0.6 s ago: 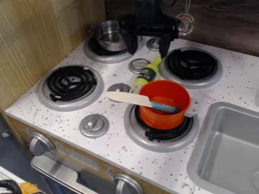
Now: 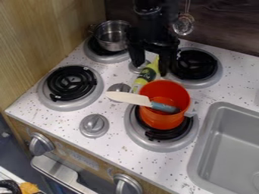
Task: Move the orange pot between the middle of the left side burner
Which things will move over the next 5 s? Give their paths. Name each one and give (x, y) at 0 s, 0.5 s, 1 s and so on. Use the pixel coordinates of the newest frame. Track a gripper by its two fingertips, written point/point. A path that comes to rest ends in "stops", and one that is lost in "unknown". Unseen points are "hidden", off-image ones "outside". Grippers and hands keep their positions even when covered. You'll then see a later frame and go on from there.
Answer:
orange pot: (164, 104) (164, 104) (164, 104) (164, 104) (164, 105) (163, 102) (157, 79) (134, 59) (121, 52) (117, 56) (115, 60)
toy knife with blue handle: (142, 101) (142, 101) (142, 101) (142, 101) (142, 102) (142, 100) (129, 73) (109, 56) (103, 52) (102, 57) (100, 62)
black robot gripper: (138, 67)/(163, 76) (141, 72)/(162, 85) (144, 78)/(161, 95) (142, 83)/(158, 99) (143, 90)/(154, 101) (145, 93)/(149, 97) (137, 70)/(142, 74) (113, 52)/(118, 55) (101, 48)/(105, 50) (98, 53)/(102, 55) (95, 58)/(100, 60)

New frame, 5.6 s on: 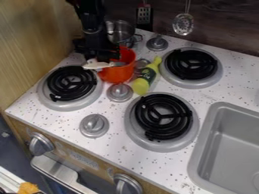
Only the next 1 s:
toy knife with blue handle: (104, 65) (108, 68) (109, 69)
black robot gripper: (90, 63)/(103, 66) (79, 57)/(102, 62) (77, 52)/(104, 59)

